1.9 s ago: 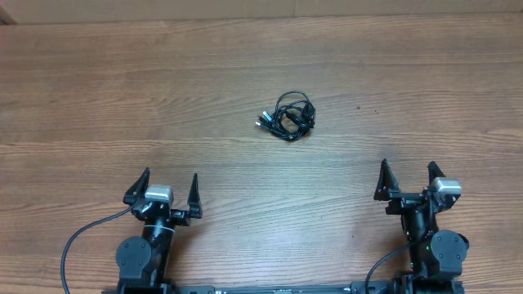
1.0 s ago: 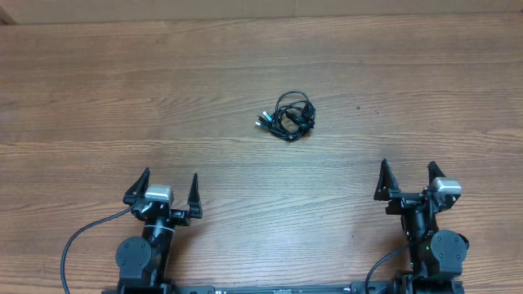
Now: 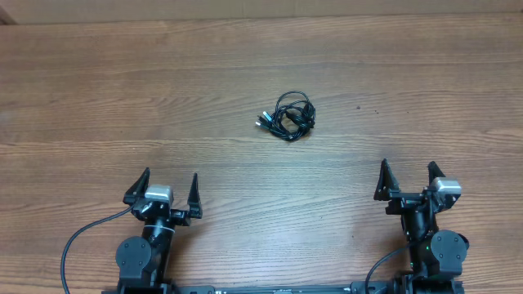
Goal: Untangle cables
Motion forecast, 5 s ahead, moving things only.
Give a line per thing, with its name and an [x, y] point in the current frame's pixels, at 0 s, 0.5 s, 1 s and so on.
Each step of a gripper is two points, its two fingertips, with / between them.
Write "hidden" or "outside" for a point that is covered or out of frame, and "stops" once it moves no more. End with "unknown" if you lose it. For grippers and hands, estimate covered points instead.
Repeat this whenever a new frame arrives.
robot's left gripper: [150, 170]/[194, 174] [150, 170]/[194, 174] [150, 170]/[194, 174] [150, 170]/[194, 174] [150, 170]/[194, 174] [154, 176]/[197, 181] [158, 182]/[202, 192] [162, 173]/[204, 181] [166, 165]/[207, 170] [171, 167]/[210, 171] [177, 172]/[214, 173]

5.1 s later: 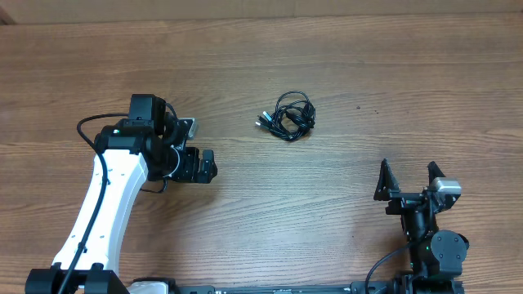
robot's left gripper: [178, 172]/[215, 173] [209, 167]/[244, 177] [215, 166]/[250, 177] [215, 167]/[251, 176] [216, 162]/[252, 171] [217, 161]/[252, 170] [217, 161]/[252, 170] [217, 161]/[252, 170] [217, 161]/[252, 170] [219, 151]/[255, 161] [220, 146]/[256, 157]

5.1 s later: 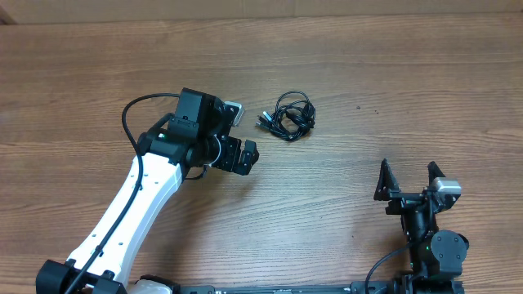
robot's left gripper: [220, 146]/[256, 157] [220, 146]/[256, 157] [220, 146]/[256, 157] [220, 146]/[256, 157] [220, 146]/[256, 157] [220, 146]/[256, 157] [220, 146]/[256, 157] [224, 141]/[259, 152] [222, 116]/[259, 129] [234, 105]/[270, 119] [241, 102]/[277, 120]

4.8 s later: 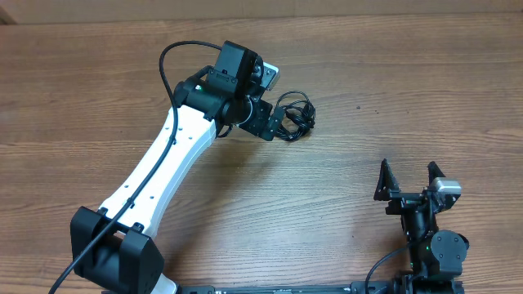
robot's left gripper: [241, 105]/[277, 123] [243, 97]/[279, 115] [246, 104]/[280, 121] [247, 104]/[281, 120] [252, 104]/[284, 123] [255, 112]/[286, 131] [258, 105]/[289, 124] [269, 111]/[303, 125] [253, 117]/[288, 124] [227, 112]/[261, 118] [226, 112]/[261, 117]
robot's right gripper: [385, 163]/[428, 163] [385, 163]/[428, 163] [385, 163]/[428, 163] [385, 163]/[428, 163] [385, 163]/[428, 163] [385, 163]/[428, 163] [385, 163]/[428, 163] [385, 163]/[428, 163] [385, 163]/[428, 163] [386, 167]/[426, 171] [361, 119]/[396, 129]

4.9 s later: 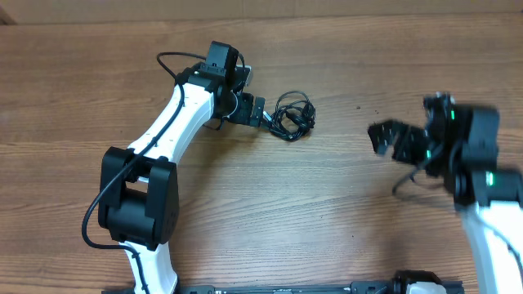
black cable bundle: [290, 118] [290, 118] [290, 118] [290, 118] [290, 118] [289, 118] [288, 116] [299, 98] [306, 100] [306, 109] [306, 99]
robot's left gripper: [226, 111]/[261, 117] [227, 111]/[261, 117] [227, 111]/[261, 117] [227, 111]/[261, 117] [227, 111]/[261, 117] [227, 111]/[261, 117] [227, 111]/[261, 117] [227, 111]/[261, 117] [227, 111]/[261, 117] [231, 113]/[265, 116] [275, 105]/[291, 118]
robot's right gripper: [372, 133]/[410, 142] [337, 115]/[363, 129] [306, 115]/[335, 109] [297, 118]/[324, 102] [299, 129]/[320, 108] [295, 131]/[312, 106] [301, 124]/[301, 123] [309, 107]/[309, 107] [315, 108]/[315, 108] [315, 115]/[315, 115] [315, 105]/[315, 105]

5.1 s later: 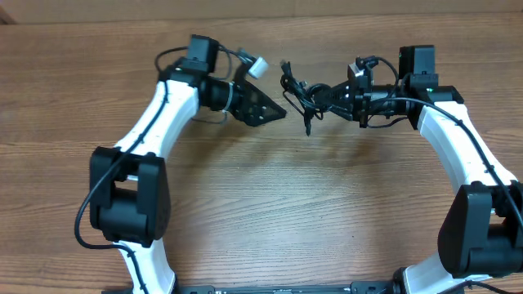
black cable bundle: [306, 96] [301, 90] [294, 88] [288, 86] [281, 84] [270, 84] [258, 92] [260, 110] [262, 129] [266, 131] [269, 133]
robot's left gripper: [270, 101]/[285, 113] [261, 70]/[261, 92] [274, 64]/[271, 93] [273, 76]/[272, 77] [273, 76]/[273, 77] [257, 75]/[257, 76] [245, 95]/[245, 95] [247, 124]/[248, 124] [250, 131]/[251, 131] [258, 130]/[258, 130] [259, 129]/[259, 129]
robot's right gripper: [316, 101]/[316, 101] [314, 93]/[314, 93] [298, 88]/[298, 89] [296, 89]/[296, 89] [295, 78]/[295, 94] [294, 71]/[296, 93] [294, 85]/[308, 94] [273, 128]/[299, 113] [275, 128]/[290, 116] [278, 124]/[290, 115] [287, 122]/[287, 121]

